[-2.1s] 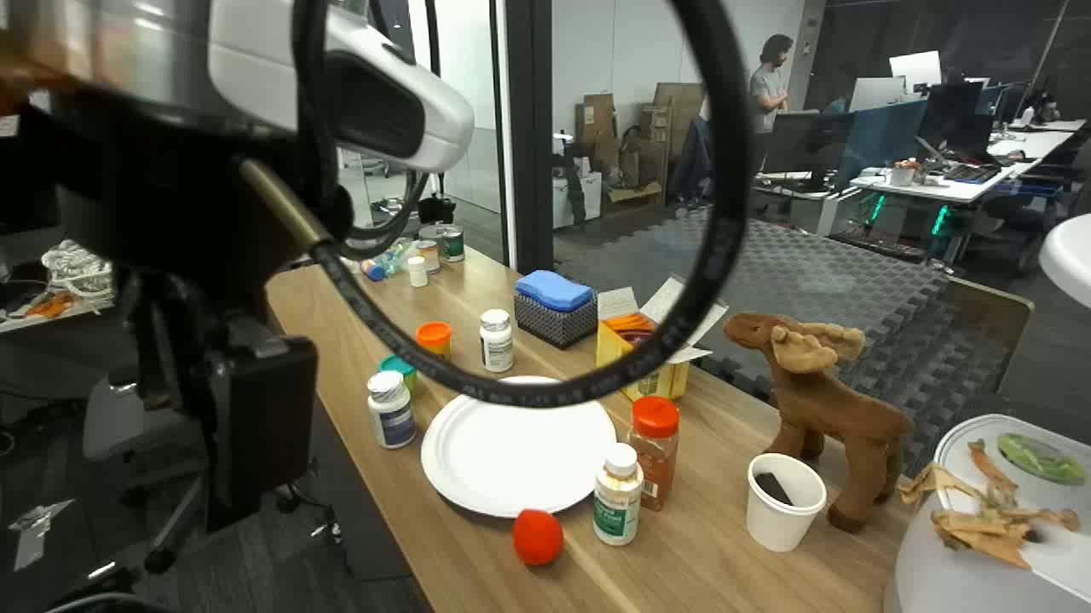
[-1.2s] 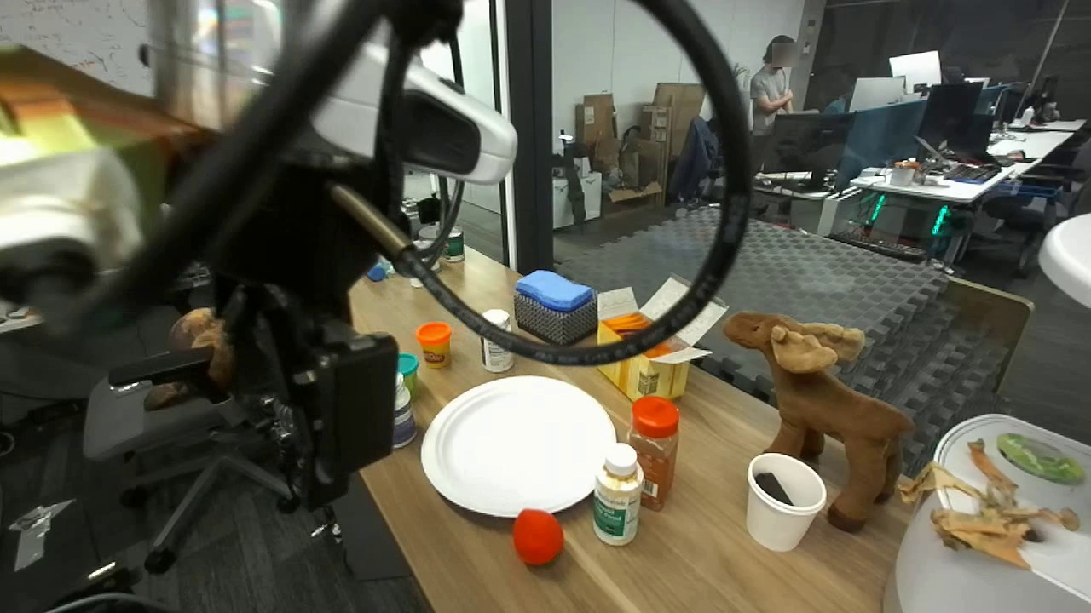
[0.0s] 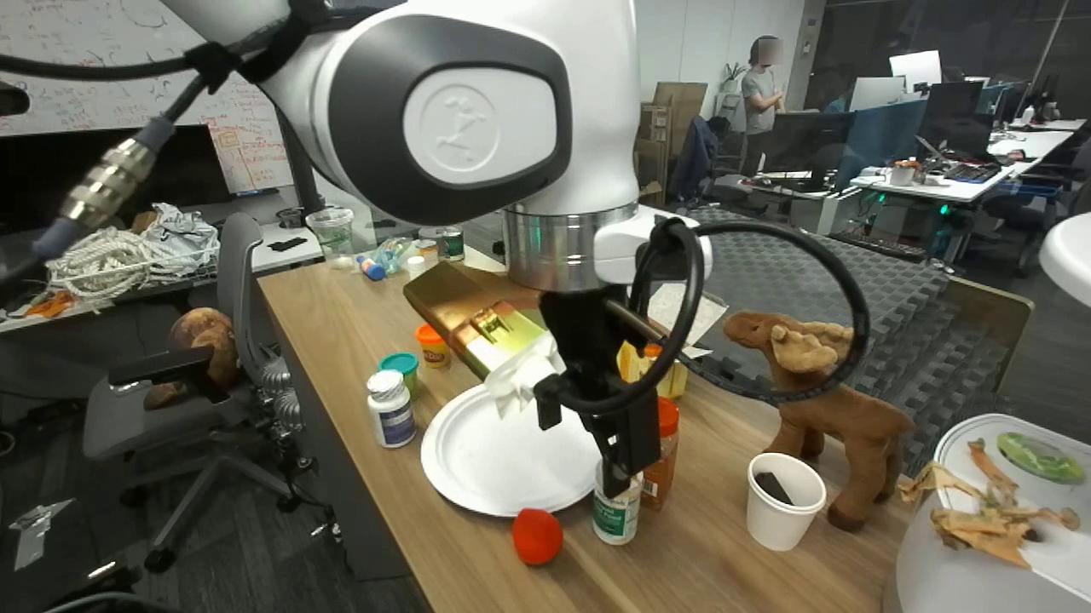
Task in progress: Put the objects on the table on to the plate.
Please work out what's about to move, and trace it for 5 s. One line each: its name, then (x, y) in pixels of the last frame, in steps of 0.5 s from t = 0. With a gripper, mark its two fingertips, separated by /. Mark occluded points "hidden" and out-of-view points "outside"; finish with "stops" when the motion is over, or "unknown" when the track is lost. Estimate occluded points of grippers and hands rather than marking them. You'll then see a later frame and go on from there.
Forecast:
green-labeled pill bottle: (617, 495) (622, 501) (627, 507) (621, 505) (591, 441) (538, 396) (523, 393) (544, 384) stops
gripper: (614, 489)/(551, 429) (643, 499)/(583, 438) (660, 500)/(626, 462) (653, 500)/(633, 477) (628, 417)/(606, 401) (543, 364)/(525, 353) (544, 369)/(527, 361) (569, 360)/(552, 352) (585, 359)/(552, 345) (654, 353)/(588, 332) (689, 410)/(609, 387)

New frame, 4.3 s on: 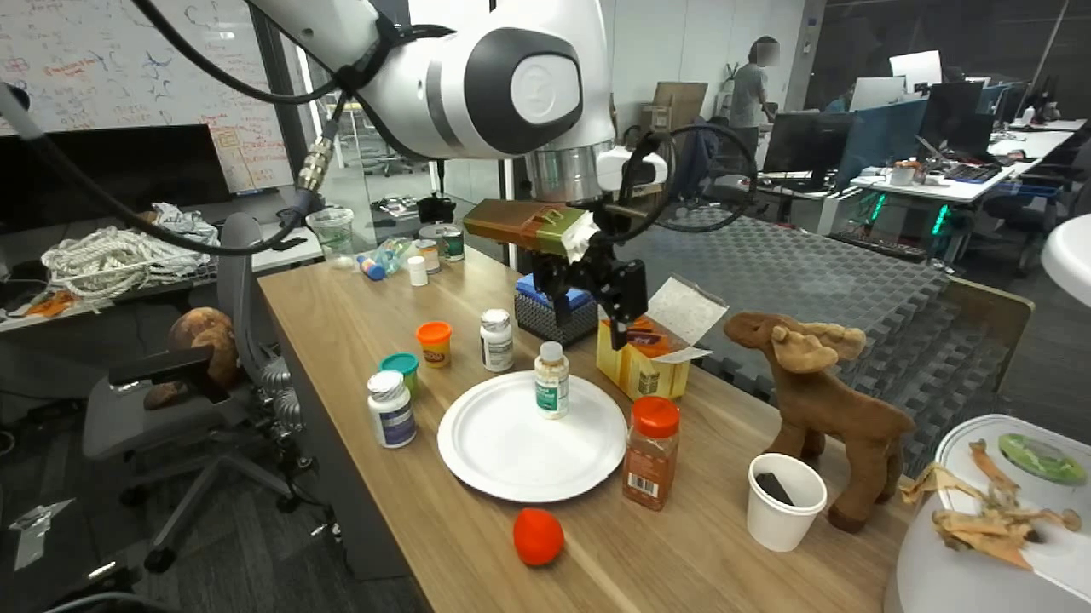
red-lidded spice jar: (649, 453) (649, 453) (649, 453) (655, 455) (661, 457) (647, 448) (613, 427) (579, 405) (570, 395) (584, 395) (586, 395)
gripper: (619, 346)/(568, 328) (674, 389)/(599, 366) (707, 413)/(623, 390) (720, 430)/(636, 406) (696, 441)/(648, 426) (709, 402)/(661, 388) (648, 342)/(604, 332) (587, 364)/(550, 354) (592, 379)/(557, 368) (609, 376)/(575, 366) (626, 374)/(569, 357)

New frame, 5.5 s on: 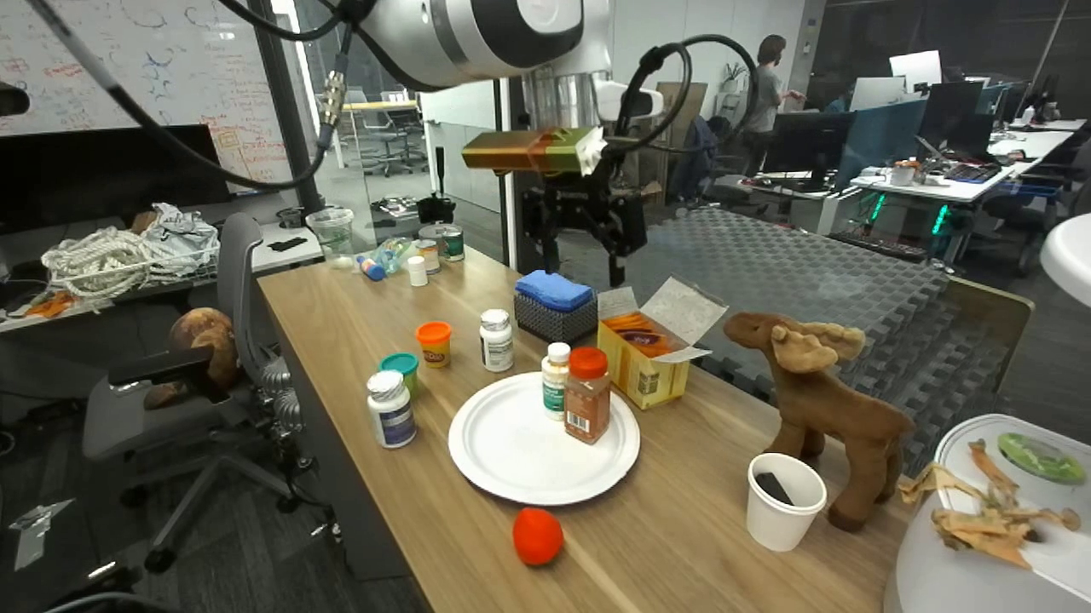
white pill bottle: (496, 341) (496, 341) (496, 341) (503, 338) (523, 329) (543, 317) (563, 291) (577, 311) (580, 354) (579, 404) (578, 440)
gripper: (619, 287)/(558, 276) (529, 285)/(476, 271) (502, 319)/(450, 304) (506, 330)/(462, 317) (520, 326)/(497, 320) (556, 304)/(530, 299) (574, 276)/(546, 270) (602, 273)/(570, 267) (571, 362)/(541, 349) (582, 417)/(558, 397) (592, 433)/(572, 408)

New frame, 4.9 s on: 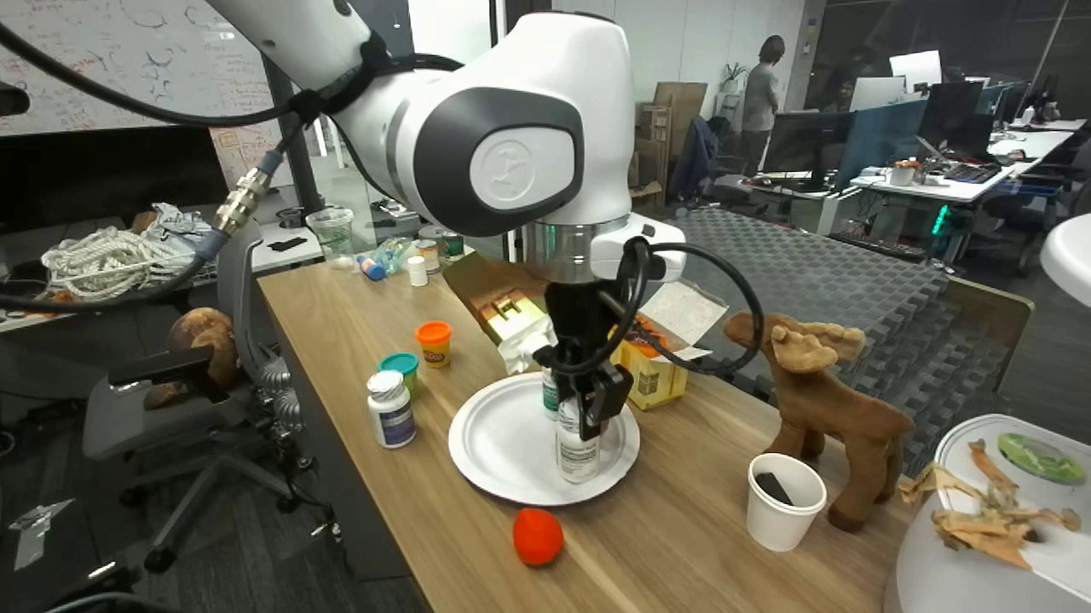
orange Play-Doh tub: (435, 344) (435, 344) (435, 344) (435, 344) (435, 344) (435, 344) (435, 344) (435, 345) (436, 345) (457, 343) (503, 338)
gripper: (589, 435)/(569, 411) (598, 433)/(571, 400) (626, 334)/(575, 302) (520, 249)/(470, 231) (435, 293)/(381, 273) (426, 318)/(370, 306) (432, 332)/(375, 326) (451, 334)/(395, 331) (466, 334)/(412, 332) (464, 341)/(433, 339) (515, 329)/(484, 327)

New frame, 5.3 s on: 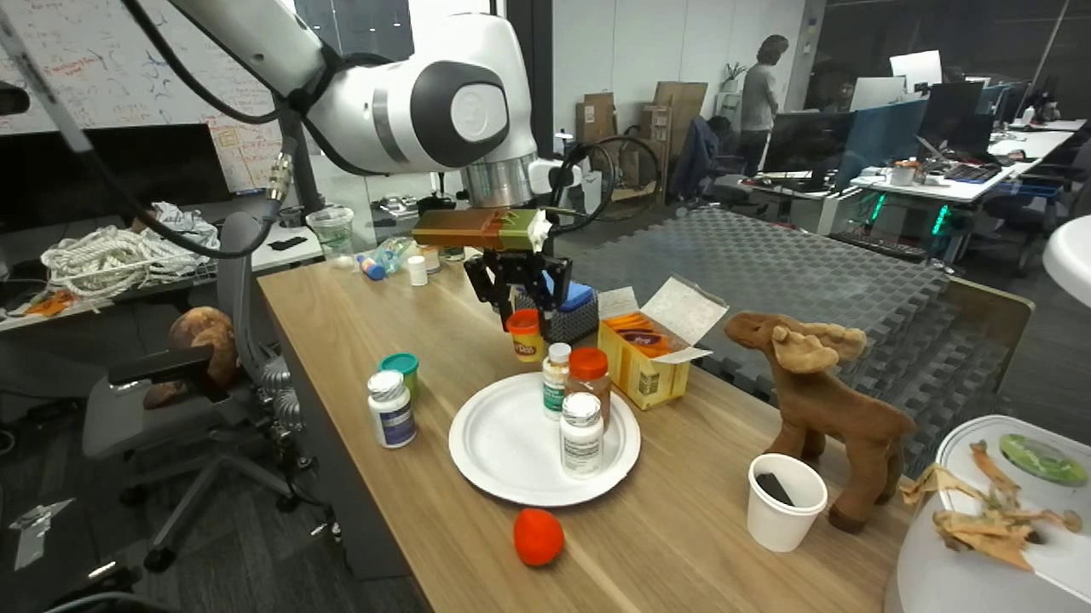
orange Play-Doh tub: (527, 335) (517, 351) (503, 361) (500, 367) (504, 376) (511, 387) stops
gripper: (544, 333)/(511, 329) (539, 352)/(505, 347) (523, 357)/(488, 353) (513, 367)/(478, 365) (529, 364)/(492, 366) (531, 372)/(488, 375) (545, 362)/(479, 367) (523, 321)/(456, 324) (449, 299)/(384, 286) (426, 323)/(375, 306) (405, 353)/(360, 334)

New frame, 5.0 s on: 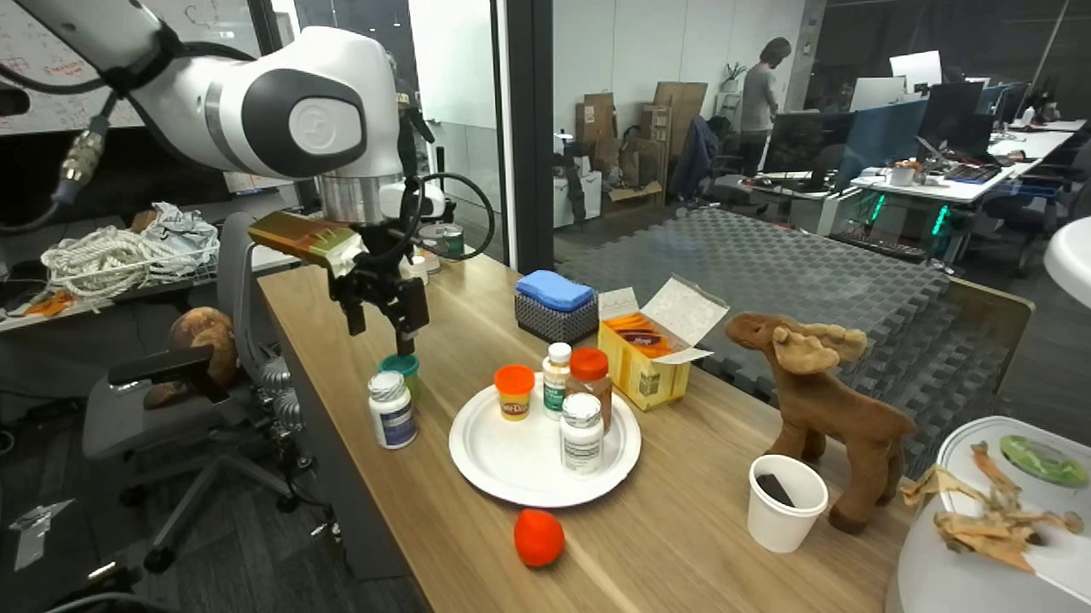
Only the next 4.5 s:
green Play-Doh tub: (401, 376) (401, 376) (401, 376) (402, 379) (427, 370) (484, 360) (512, 377) (521, 382) (531, 390) (531, 399)
gripper: (405, 353)/(360, 334) (409, 370)/(363, 352) (432, 365)/(386, 351) (424, 379)/(392, 369) (438, 368)/(412, 359) (517, 357)/(489, 348) (534, 377)/(504, 366) (544, 380)/(514, 369) (553, 390)/(525, 377) (552, 400)/(525, 386)

